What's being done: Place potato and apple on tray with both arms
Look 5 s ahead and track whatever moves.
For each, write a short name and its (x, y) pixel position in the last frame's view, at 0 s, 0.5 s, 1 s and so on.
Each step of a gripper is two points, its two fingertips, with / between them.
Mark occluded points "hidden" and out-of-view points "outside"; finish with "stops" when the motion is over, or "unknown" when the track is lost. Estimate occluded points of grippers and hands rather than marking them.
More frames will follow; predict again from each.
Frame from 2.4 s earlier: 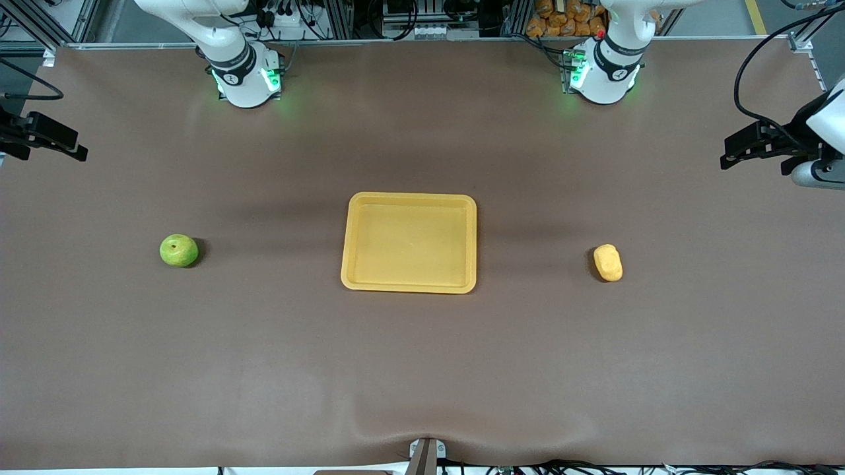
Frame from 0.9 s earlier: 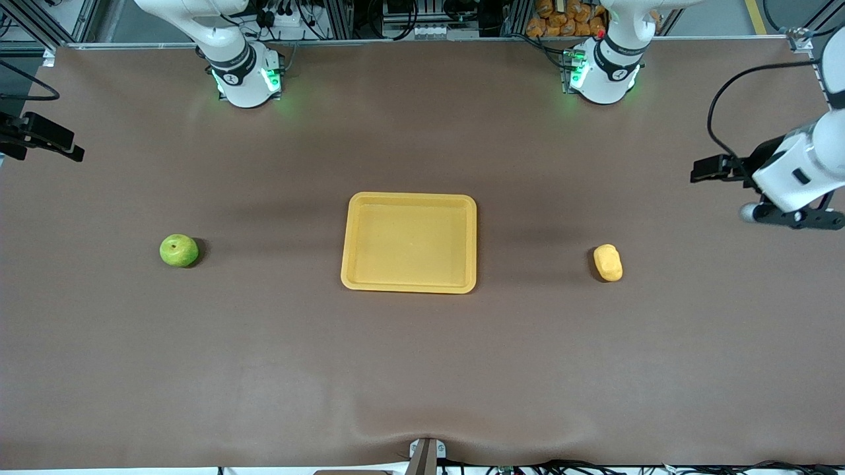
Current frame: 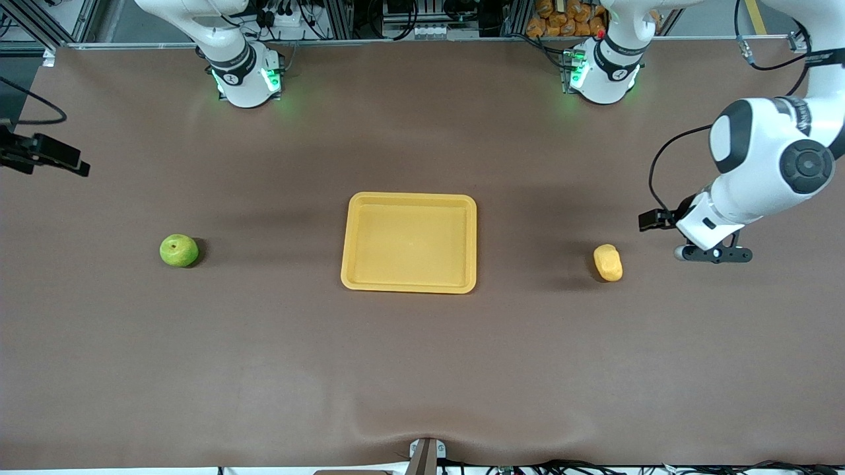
yellow potato: (607, 263) (607, 263) (607, 263) (607, 263) (606, 263) (595, 261) (574, 256) (532, 256) (474, 256) (450, 257) (451, 260)
robot's left gripper: (644, 232)/(684, 233) (619, 256)/(655, 251) (602, 268)/(633, 258) (590, 270)/(621, 260) (593, 272)/(618, 265) (596, 273)/(616, 268) (575, 269)/(596, 263) (532, 262)/(554, 257) (455, 262)/(479, 261) (428, 259)/(452, 259) (438, 259)/(465, 259)
robot's right gripper: (36, 170)/(88, 172) (40, 185)/(90, 188) (47, 208)/(95, 212) (68, 224)/(113, 228) (87, 237)/(131, 241) (115, 243)/(153, 249) (121, 245)/(158, 252) (131, 249)/(167, 256) (138, 255)/(173, 262) (139, 256)/(174, 262) (150, 252)/(183, 258)

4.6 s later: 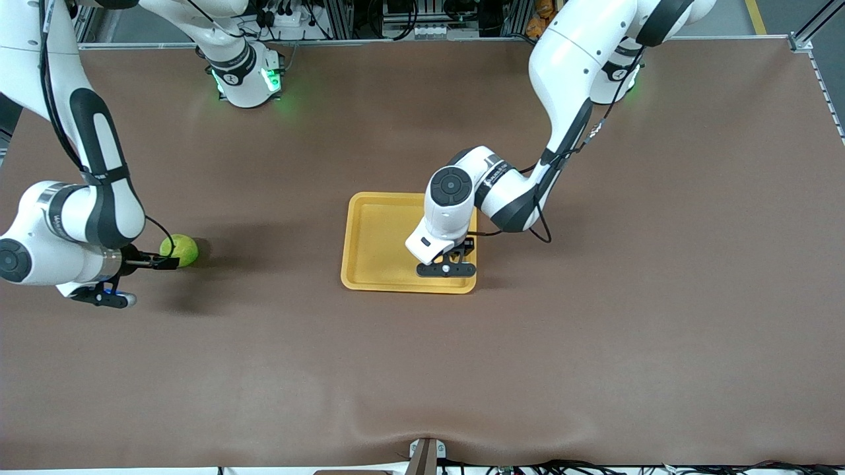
green apple: (178, 249) (178, 249) (178, 250) (177, 252) (182, 253) (210, 243) (250, 237) (296, 230) (334, 227) (360, 227) (370, 231)
robot's left gripper: (429, 259)/(453, 259) (438, 258)/(465, 258) (431, 257)/(465, 259) (472, 287)/(511, 283) (554, 306)/(597, 300) (620, 292)/(668, 285) (654, 256)/(702, 250) (670, 214)/(718, 211) (679, 201)/(731, 203) (698, 160)/(754, 165) (700, 160)/(755, 165)
robot's right gripper: (141, 255)/(175, 261) (150, 252)/(183, 258) (158, 249)/(189, 254) (158, 253)/(187, 255) (155, 254)/(184, 257) (192, 242)/(222, 248) (235, 235)/(264, 243) (280, 229)/(309, 237) (327, 225)/(354, 236) (352, 222)/(378, 234) (354, 227)/(379, 239)

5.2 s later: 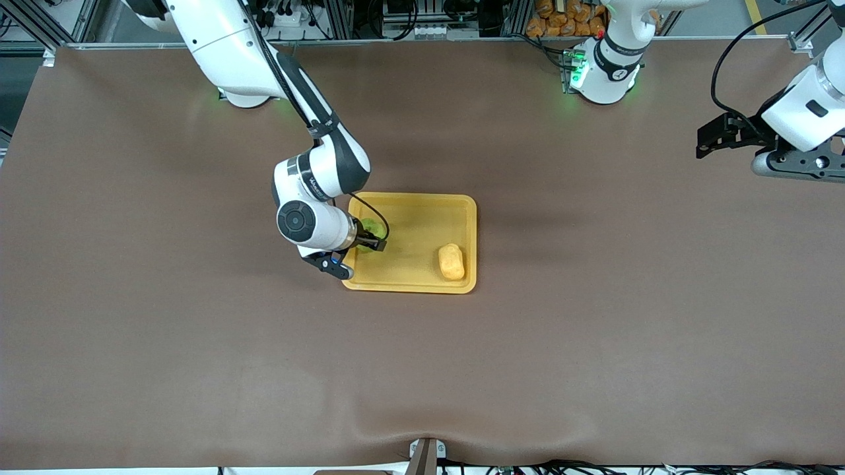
robot's right gripper: (354, 230)/(379, 242) (350, 231)/(378, 246) (349, 220)/(381, 236) (327, 220)/(361, 240) (279, 230)/(312, 255) (216, 229)/(249, 251) (128, 204)/(166, 223) (40, 182)/(91, 189) (19, 183)/(73, 181) (27, 159)/(81, 155) (18, 159)/(74, 156)

